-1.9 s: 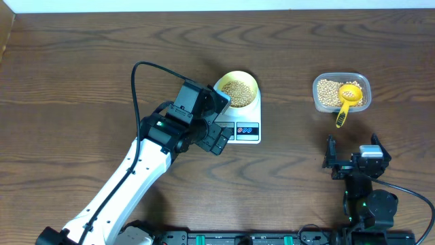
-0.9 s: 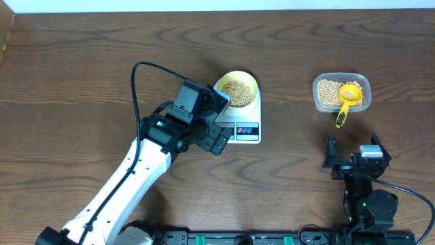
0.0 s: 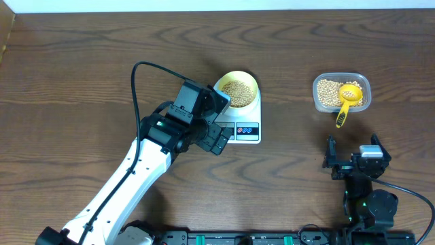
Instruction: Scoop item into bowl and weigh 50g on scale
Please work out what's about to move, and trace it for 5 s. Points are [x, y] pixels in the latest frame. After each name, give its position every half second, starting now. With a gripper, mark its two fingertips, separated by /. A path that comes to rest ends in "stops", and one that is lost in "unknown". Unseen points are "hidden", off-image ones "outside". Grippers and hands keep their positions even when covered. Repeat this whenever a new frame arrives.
robot's left gripper: [202, 117]/[228, 136] [202, 117]/[228, 136] [202, 117]/[228, 136] [202, 117]/[228, 136] [202, 117]/[228, 136] [203, 114]/[230, 132] [196, 96]/[225, 114] [190, 90]/[220, 107] [173, 76]/[207, 90] [144, 60]/[181, 67] [120, 76]/[160, 80]

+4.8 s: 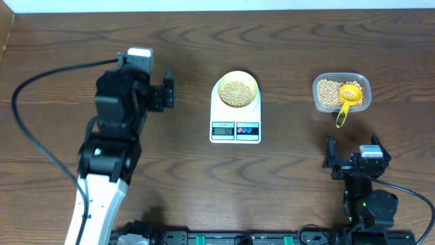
robot's left gripper: [129, 66]/[168, 71] [117, 92]/[157, 94] [106, 113]/[146, 110] [109, 125]/[148, 122] [110, 131]/[148, 128] [107, 133]/[144, 129] [109, 134]/[145, 129] [117, 141]/[151, 136] [119, 139]/[154, 136] stops

